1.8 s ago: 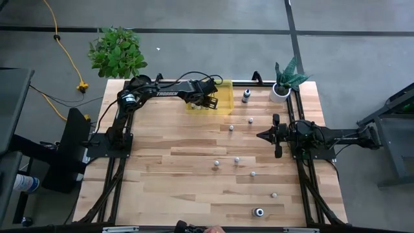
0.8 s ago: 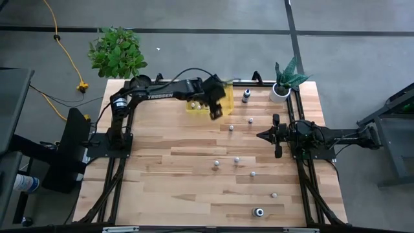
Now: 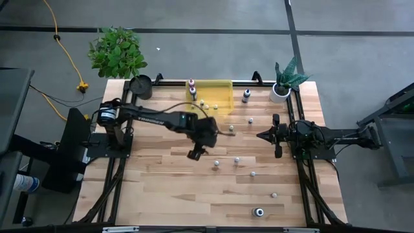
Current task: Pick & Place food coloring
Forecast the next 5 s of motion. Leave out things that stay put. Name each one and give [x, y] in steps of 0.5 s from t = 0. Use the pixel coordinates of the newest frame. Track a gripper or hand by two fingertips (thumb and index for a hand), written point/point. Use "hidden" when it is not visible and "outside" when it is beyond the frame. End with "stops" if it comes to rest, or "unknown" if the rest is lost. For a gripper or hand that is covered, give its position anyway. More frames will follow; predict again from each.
small white-capped food coloring bottle: [216, 164] [216, 164] [216, 164] [216, 164] [216, 164] [216, 164] [217, 164] [224, 148] [217, 116] hidden hidden
robot's left gripper: [212, 144]/[209, 151] [216, 155]/[211, 162] [219, 156]/[215, 163] [218, 158]/[214, 165] [220, 159]/[216, 166] [219, 161]/[216, 166] [219, 163]/[218, 165] [226, 147]/[226, 148] [218, 115]/[219, 116] [211, 98]/[213, 99] [211, 92]/[212, 93]

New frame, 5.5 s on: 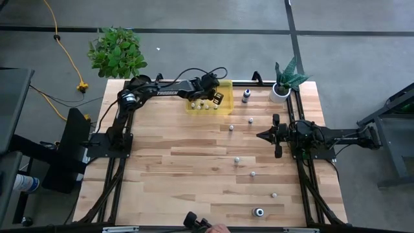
human hand: [206, 232]/[210, 228] [206, 232]/[210, 230] [206, 232]/[210, 230] [207, 232]/[211, 230] [213, 232]/[218, 229] [216, 232]/[221, 228] [217, 232]/[222, 228] outside outside outside outside
robot's left gripper: [211, 92]/[213, 93] [211, 92]/[213, 93] [211, 91]/[213, 92] [213, 87]/[214, 88] [224, 89]/[225, 91] [229, 95]/[229, 97] [228, 96]/[229, 97] [228, 94]/[230, 95] [224, 92]/[226, 93] [224, 97]/[226, 97] [223, 97]/[224, 97]

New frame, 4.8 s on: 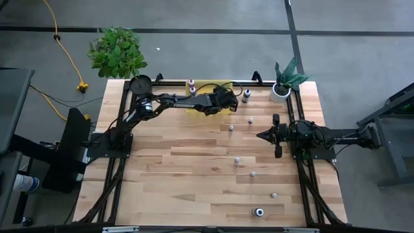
robot's left gripper: [223, 97]/[224, 98] [222, 96]/[225, 97] [221, 96]/[226, 97] [228, 93]/[233, 96] [238, 114]/[238, 119] [230, 123]/[229, 127] [232, 126]/[231, 131] [233, 126]/[232, 130] [233, 127]/[233, 129] [230, 116]/[230, 117] [218, 97]/[219, 98]

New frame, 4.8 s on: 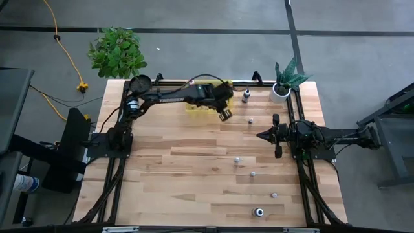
robot's left gripper: [224, 103]/[225, 104] [208, 90]/[209, 90] [204, 91]/[205, 92] [207, 95]/[208, 95] [208, 97]/[210, 98] [207, 97]/[210, 99] [208, 89]/[211, 92] [226, 103]/[228, 113] [242, 121]/[241, 132] [251, 113]/[252, 124] [250, 114]/[251, 124]

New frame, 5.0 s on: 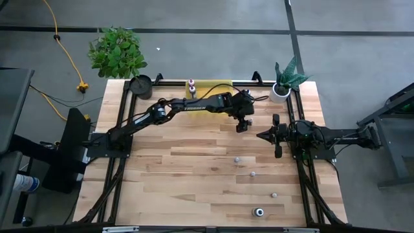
robot's left gripper: [250, 114]/[251, 124] [252, 116]/[252, 125] [252, 118]/[252, 123] [252, 119]/[252, 120] [248, 107]/[248, 108] [235, 94]/[236, 95] [230, 92]/[231, 93] [227, 94]/[228, 94] [225, 99]/[226, 99] [225, 100]/[226, 101] [225, 102]/[226, 103]

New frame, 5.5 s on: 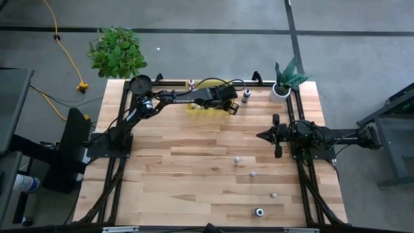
large dark blue food coloring bottle: [246, 96] [246, 96] [246, 96] [246, 96] [246, 96] [246, 96] [246, 96] [247, 95] [245, 93] [235, 88] [228, 84]
human hand: outside outside [224, 229]/[235, 228] [231, 224]/[236, 226] [231, 221]/[236, 224] [231, 220]/[236, 224] [232, 221]/[237, 224] [232, 223]/[236, 225] [230, 225]/[234, 224] [223, 222]/[226, 219] [218, 219]/[220, 214]
robot's left gripper: [224, 102]/[228, 103] [232, 92]/[235, 95] [241, 90]/[243, 94] [248, 87]/[252, 95] [245, 85]/[250, 93] [246, 87]/[251, 95] [246, 90]/[251, 97] [248, 92]/[250, 95] [249, 88]/[250, 90] [241, 78]/[243, 80] [225, 74]/[228, 76]

